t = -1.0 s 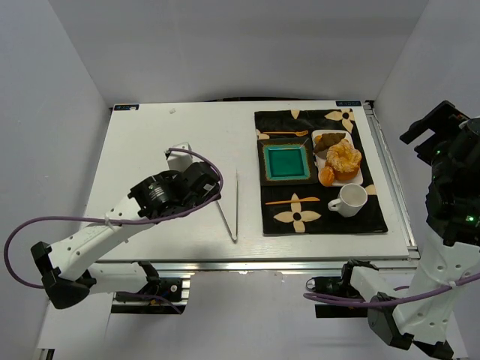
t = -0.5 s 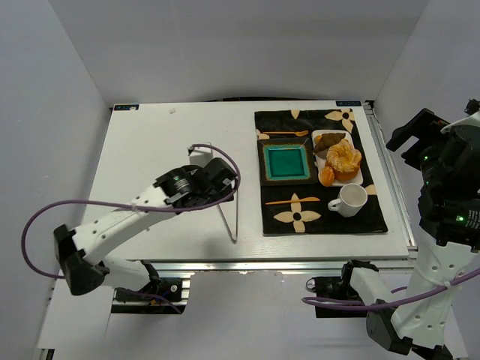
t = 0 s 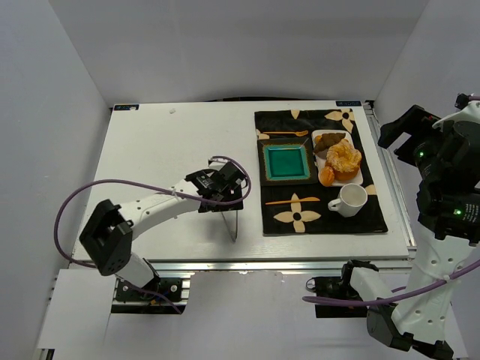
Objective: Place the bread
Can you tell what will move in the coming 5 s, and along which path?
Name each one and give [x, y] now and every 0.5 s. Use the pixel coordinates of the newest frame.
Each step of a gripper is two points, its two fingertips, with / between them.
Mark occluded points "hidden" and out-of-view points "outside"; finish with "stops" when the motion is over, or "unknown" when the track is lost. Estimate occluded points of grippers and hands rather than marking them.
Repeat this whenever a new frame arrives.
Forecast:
metal tongs: [227, 204] [227, 204] [228, 204] [228, 204] [227, 204] [245, 167] [282, 161] [302, 174] [303, 176] [303, 181] [305, 183]
robot's left gripper: [210, 208]/[236, 205] [219, 213]/[243, 213] [220, 214]/[244, 212] [218, 215]/[242, 211] [221, 215]/[233, 213] [235, 173]/[247, 172] [270, 163]/[281, 165] [291, 180]/[302, 183] [290, 179]/[302, 182] [290, 185]/[302, 188] [293, 187]/[303, 190]
robot's right gripper: [383, 125]/[413, 139] [379, 129]/[408, 142] [378, 131]/[407, 144] [376, 133]/[405, 146] [376, 135]/[405, 148] [379, 136]/[408, 149] [386, 129]/[416, 144] [390, 129]/[421, 144] stops

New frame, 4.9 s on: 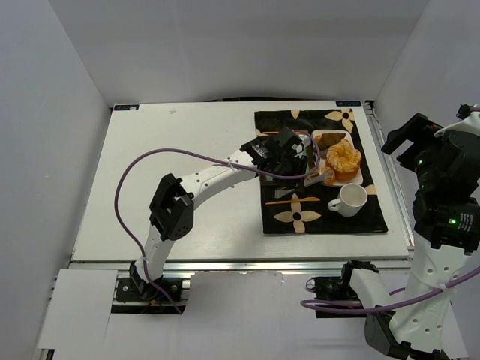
metal tongs: [305, 183] [304, 182] [295, 177] [282, 168] [275, 171] [270, 173] [260, 168] [233, 174] [216, 194] [227, 211] [230, 212]
small oval bread roll: [328, 176] [327, 176] [318, 167] [303, 155] [292, 157] [288, 160] stops
robot's left gripper: [292, 187]/[304, 190] [294, 188]/[302, 190] [290, 180]/[298, 182] [273, 173]/[282, 174] [267, 176]/[275, 177] [260, 179]/[274, 181] [253, 177]/[268, 179] [216, 187]/[230, 187] [207, 200]/[220, 199] [216, 219]/[234, 218] [212, 205]/[238, 203]
robot's right gripper: [391, 132]/[422, 146] [390, 133]/[421, 148] [389, 134]/[419, 149] [387, 135]/[417, 150] [387, 135]/[417, 150] [385, 136]/[415, 151] [383, 133]/[412, 148] [378, 135]/[406, 150] [370, 139]/[395, 153] [368, 143]/[394, 157] [366, 143]/[392, 157]

